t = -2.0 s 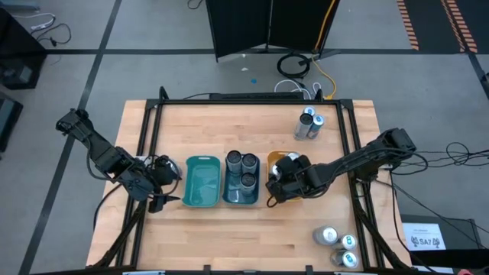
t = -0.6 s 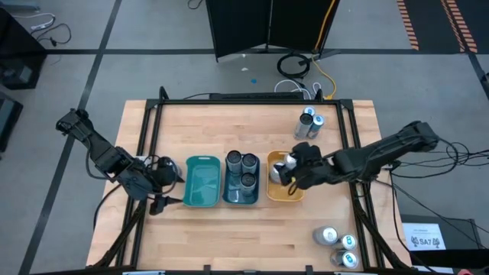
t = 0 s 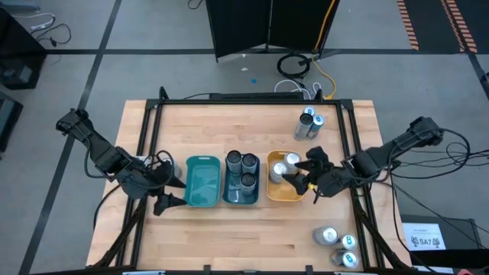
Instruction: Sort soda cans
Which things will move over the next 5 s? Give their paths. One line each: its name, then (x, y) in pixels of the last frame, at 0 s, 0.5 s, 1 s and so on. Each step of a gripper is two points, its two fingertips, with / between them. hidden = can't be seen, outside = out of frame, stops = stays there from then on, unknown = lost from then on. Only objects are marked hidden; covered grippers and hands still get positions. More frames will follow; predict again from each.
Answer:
robot's left gripper: (187, 188)/(188, 203) (169, 169)/(178, 181) (159, 163)/(173, 171) (158, 160)/(172, 167) (157, 155)/(173, 164) (157, 152)/(173, 161) (159, 156)/(175, 164) (160, 158)/(176, 166) (161, 157)/(176, 165) (159, 164)/(174, 173) (161, 165)/(174, 173)

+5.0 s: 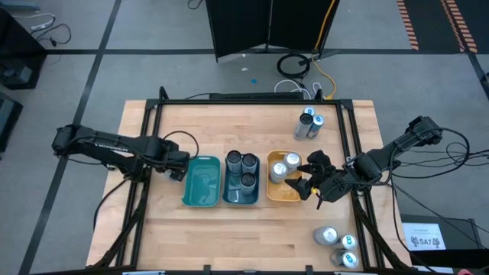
silver can with blue band: (172, 170) (170, 167) (187, 158) (225, 187) (243, 216) (254, 219) hidden (257, 215) stops
robot's left gripper: (161, 165)/(174, 173) (162, 163)/(175, 170) (176, 153)/(187, 160) (216, 177)/(217, 189) (237, 202)/(236, 220) (254, 206)/(255, 225) (248, 206)/(254, 222) (247, 204)/(258, 219) (255, 205)/(266, 220) (256, 203)/(266, 219) (247, 199)/(247, 220)
robot's right gripper: (285, 180)/(297, 168) (285, 181)/(297, 169) (285, 181)/(297, 169) (285, 181)/(297, 169) (285, 180)/(297, 170) (285, 181)/(297, 169) (286, 181)/(297, 169) (288, 185)/(299, 171) (290, 189)/(301, 174) (296, 195)/(305, 179) (295, 206)/(304, 189)

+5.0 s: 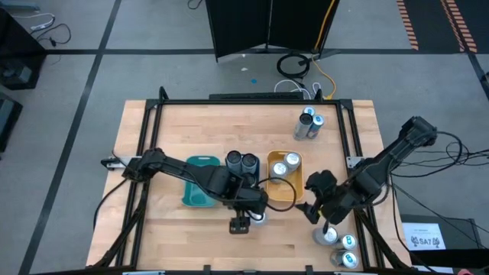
silver can with blue band: (258, 217) (258, 217) (258, 217) (258, 217) (258, 217) (258, 217) (262, 208) (274, 198) (288, 188) (293, 184) (292, 183)
robot's left gripper: (247, 199)/(247, 220) (246, 185)/(241, 207) (223, 167)/(222, 187) (200, 156)/(199, 174) stops
robot's right gripper: (295, 206)/(304, 189) (279, 230)/(287, 212) (273, 222)/(280, 202) (265, 214)/(270, 193) (254, 224)/(258, 202) (254, 226)/(256, 208) (255, 217)/(258, 201) (276, 194)/(284, 181) (287, 185)/(298, 176) stops

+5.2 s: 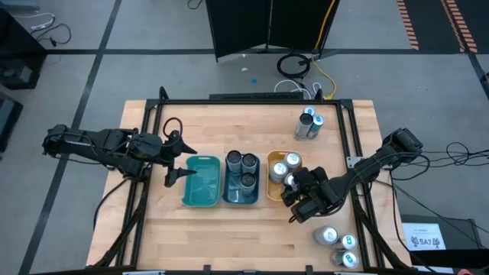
silver can with blue band: (325, 235) (325, 235) (325, 235) (325, 235) (325, 235) (325, 235) hidden hidden hidden hidden (313, 232)
robot's right gripper: (285, 183)/(297, 174) (285, 184)/(298, 174) (286, 183)/(300, 173) (289, 189)/(303, 178) (284, 195)/(297, 181) (289, 205)/(303, 189) (311, 218)/(327, 204) (316, 232)/(333, 218) (321, 238)/(338, 224) (320, 244)/(336, 231) (322, 242)/(334, 233)

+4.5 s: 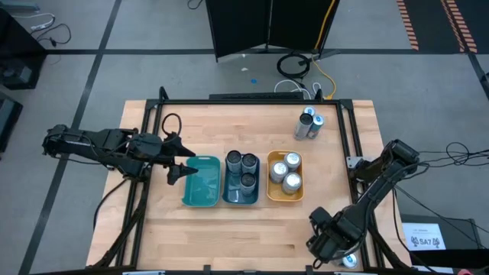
silver can with blue band: hidden (313, 232) (302, 218) (289, 199) hidden hidden hidden (276, 187) (276, 187) (276, 187) hidden
robot's right gripper: (320, 243)/(336, 231) (322, 242)/(334, 234) (306, 224)/(317, 215) (286, 197)/(298, 188) (277, 190)/(290, 181) (274, 190)/(287, 182) (272, 190)/(284, 182) (273, 190)/(283, 180) (273, 191)/(283, 179) (272, 192)/(283, 178) (272, 186)/(285, 173)

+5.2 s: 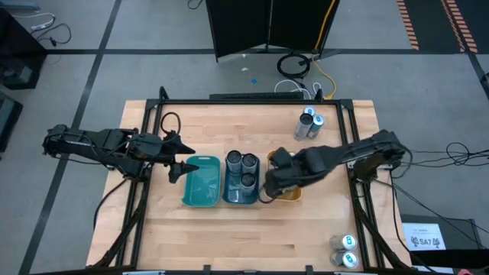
robot's left gripper: (196, 152)/(200, 167) (196, 152)/(200, 167) (200, 146)/(205, 160) (200, 139)/(208, 152) (201, 132)/(210, 144) stops
robot's right gripper: (273, 180)/(287, 168) (301, 170)/(318, 164) (310, 142)/(326, 141) (329, 120)/(346, 120) (313, 110)/(328, 106) (303, 112)/(317, 107) (301, 119)/(315, 113) (298, 123)/(312, 117) (298, 125)/(308, 120) (304, 124)/(314, 120) (302, 117)/(312, 111)

